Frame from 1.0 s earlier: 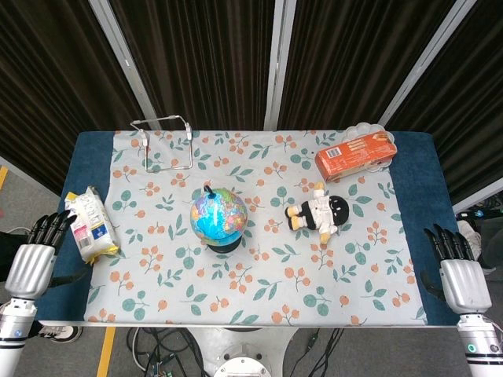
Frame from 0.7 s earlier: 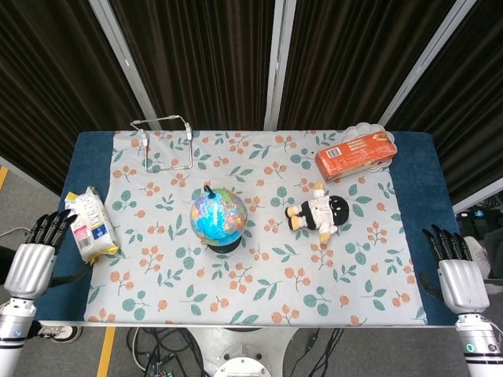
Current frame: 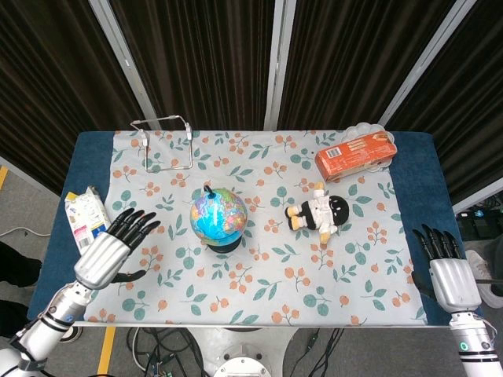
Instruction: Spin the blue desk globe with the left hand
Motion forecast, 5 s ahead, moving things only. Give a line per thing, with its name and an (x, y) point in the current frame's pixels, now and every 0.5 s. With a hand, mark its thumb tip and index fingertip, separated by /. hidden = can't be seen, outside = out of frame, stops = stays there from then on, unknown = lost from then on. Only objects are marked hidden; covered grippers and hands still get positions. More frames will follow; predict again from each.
blue desk globe: (219, 218) (219, 218) (219, 218) (221, 218) (219, 218) (219, 218) (220, 218) (223, 217) (230, 214) (221, 217) (220, 218)
left robot hand: (145, 272)/(160, 222) (172, 273)/(194, 228) (186, 274)/(211, 230) (184, 273)/(207, 228) (169, 265)/(189, 217) (171, 260)/(185, 209) (198, 282)/(220, 232) (199, 283)/(220, 234) (182, 273)/(198, 222) (172, 265)/(185, 214) (188, 277)/(206, 226)

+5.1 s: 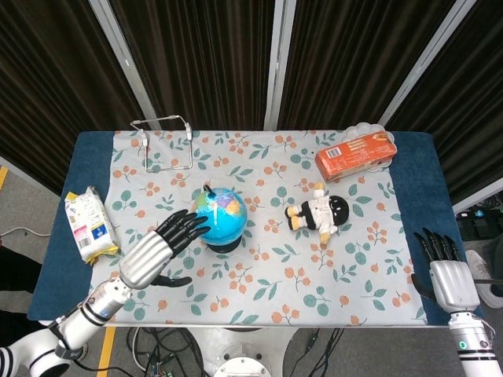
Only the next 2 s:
left robot hand: (192, 279)/(211, 229) (198, 285)/(220, 236) (193, 283)/(213, 234) (174, 275)/(189, 225) (142, 266)/(147, 214)

